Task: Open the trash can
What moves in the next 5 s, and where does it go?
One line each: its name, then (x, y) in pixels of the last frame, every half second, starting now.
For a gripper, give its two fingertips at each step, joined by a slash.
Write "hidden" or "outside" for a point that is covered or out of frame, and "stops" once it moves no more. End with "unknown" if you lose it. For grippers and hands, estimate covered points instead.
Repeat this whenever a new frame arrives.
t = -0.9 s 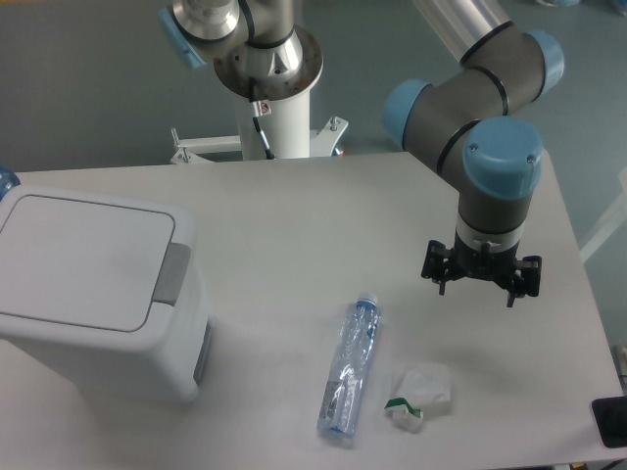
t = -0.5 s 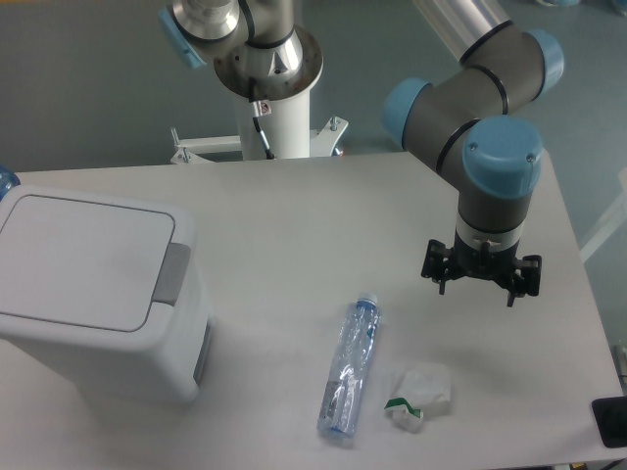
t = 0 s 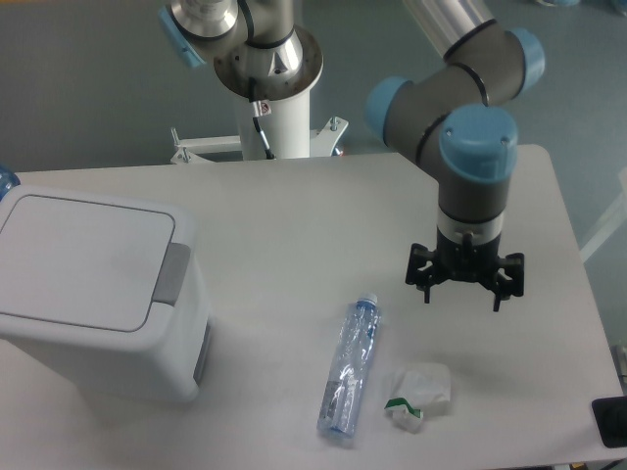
white trash can lid: (80, 261) (80, 261) (80, 261) (80, 261) (56, 242) (32, 223) (8, 204) (13, 223) stops
black two-finger gripper: (427, 303)/(496, 311) (365, 315)/(440, 316) (281, 302)/(364, 306) (181, 286)/(266, 301) (180, 286)/(264, 301) (179, 285)/(261, 301) (177, 285)/(258, 301) (218, 283)/(303, 295) (349, 301)/(428, 303) (432, 301)/(506, 306) (444, 290)/(511, 303)

